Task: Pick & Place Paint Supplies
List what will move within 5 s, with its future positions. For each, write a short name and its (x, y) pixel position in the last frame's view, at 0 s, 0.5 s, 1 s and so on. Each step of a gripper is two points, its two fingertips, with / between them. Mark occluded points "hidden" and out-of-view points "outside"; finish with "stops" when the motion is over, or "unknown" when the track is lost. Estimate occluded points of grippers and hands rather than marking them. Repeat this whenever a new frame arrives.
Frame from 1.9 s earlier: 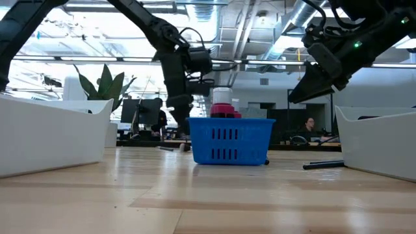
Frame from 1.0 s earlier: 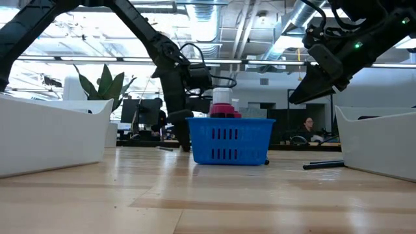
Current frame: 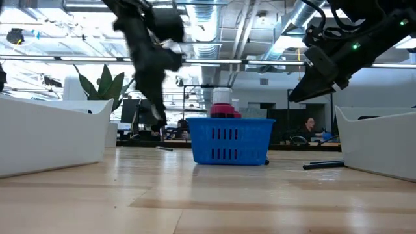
wide paintbrush with black handle: (157, 114) (113, 93) (70, 72) hidden hidden hidden hidden hidden hidden hidden hidden
robot's left gripper: (161, 111)/(161, 111) (101, 51)/(101, 51) (3, 33)/(3, 32) outside outside (18, 47)/(18, 28) outside outside outside outside (114, 2)/(114, 2)

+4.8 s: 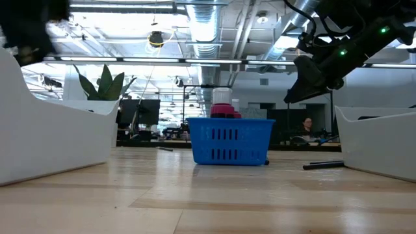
thin black paintbrush: (165, 149) (165, 149) (165, 149) (165, 149) (165, 149) (165, 149) (165, 149) (166, 149) (167, 150) (171, 151) (175, 151)
robot's left gripper: (60, 53)/(60, 53) outside (210, 60)/(210, 60) (200, 109)/(200, 109) (175, 125)/(175, 125) (166, 136)/(165, 137) (159, 144)/(155, 145) (162, 145)/(158, 146) (159, 150)/(158, 150) (163, 150)/(162, 150) (175, 152)/(175, 152)
robot's right gripper: (284, 102)/(290, 102) (286, 103)/(291, 103) (286, 104)/(291, 103) (285, 102)/(290, 102) (284, 103)/(289, 102) (285, 116)/(290, 115) (280, 112)/(284, 112) stops

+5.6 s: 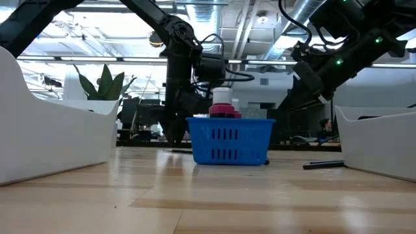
thin black paintbrush: (181, 151) (181, 151) (181, 151) (180, 151) (177, 146) (165, 119) (146, 79) (97, 40) (51, 59) (42, 71) (70, 106)
robot's left gripper: (177, 145)/(171, 146) (163, 146)/(160, 146) (164, 150)/(161, 151) (164, 152)/(164, 152) (160, 146)/(160, 146) (146, 120)/(146, 120) (111, 84)/(111, 84) (49, 34)/(49, 34) outside outside outside

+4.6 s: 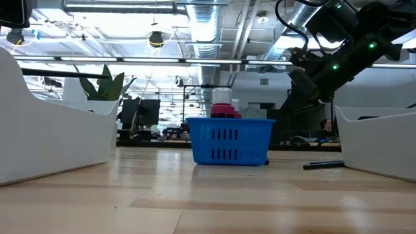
thin black paintbrush: (42, 73) (70, 106) hidden hidden hidden hidden hidden hidden hidden hidden hidden
robot's left gripper: outside outside outside outside (110, 5)/outside outside outside stops
robot's right gripper: (278, 115)/(283, 115) (279, 115)/(283, 115) (278, 115)/(283, 115) (265, 102)/(271, 106) (264, 114)/(273, 123) (262, 132)/(273, 140) (265, 126)/(265, 132) (271, 133)/(267, 135) (265, 136)/(261, 137) (261, 150)/(255, 151) (271, 155)/(261, 156)

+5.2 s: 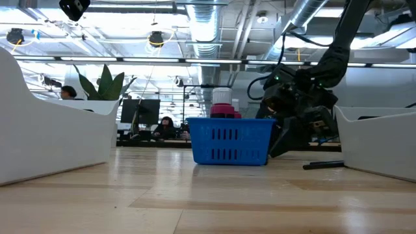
black marker: (265, 161) (268, 161) (272, 161) (274, 162) (277, 161) (289, 157) (308, 149) (314, 95) (377, 81) (404, 84) (354, 115)
slim black pen: (328, 162) (328, 162) (328, 162) (328, 162) (328, 162) (326, 162) (320, 161) (298, 161) (307, 161) (300, 161) (302, 161)
robot's right gripper: (274, 158)/(263, 159) (286, 165)/(276, 166) (300, 165)/(290, 168) (309, 164)/(300, 169) (308, 168)/(304, 170) (320, 170)/(320, 170) (316, 146)/(316, 146) (307, 98)/(307, 98) (376, 80)/(376, 80) (415, 83)/(415, 83) (415, 81)/(408, 84)

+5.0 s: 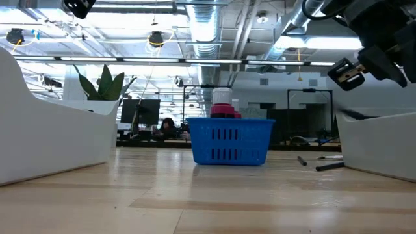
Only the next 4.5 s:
paintbrush with silver ferrule: (339, 157) (339, 157) (339, 157) (339, 157) (339, 157) (339, 157) (334, 152) (324, 142) (315, 133) (270, 83)
robot's left gripper: outside outside outside (103, 2)/outside (102, 10)/(96, 1) (102, 5)/outside (103, 2)/outside (103, 2)/outside (107, 3)/outside (146, 21)/(146, 19)
robot's right gripper: (415, 81)/(408, 84) (397, 86)/(390, 89) (305, 76)/(303, 78) (325, 139)/(319, 140) (324, 146)/(313, 147) (327, 158)/(319, 158) (328, 168)/(323, 167) (323, 166)/(323, 166) (292, 129)/(292, 129) (248, 62)/(248, 62)

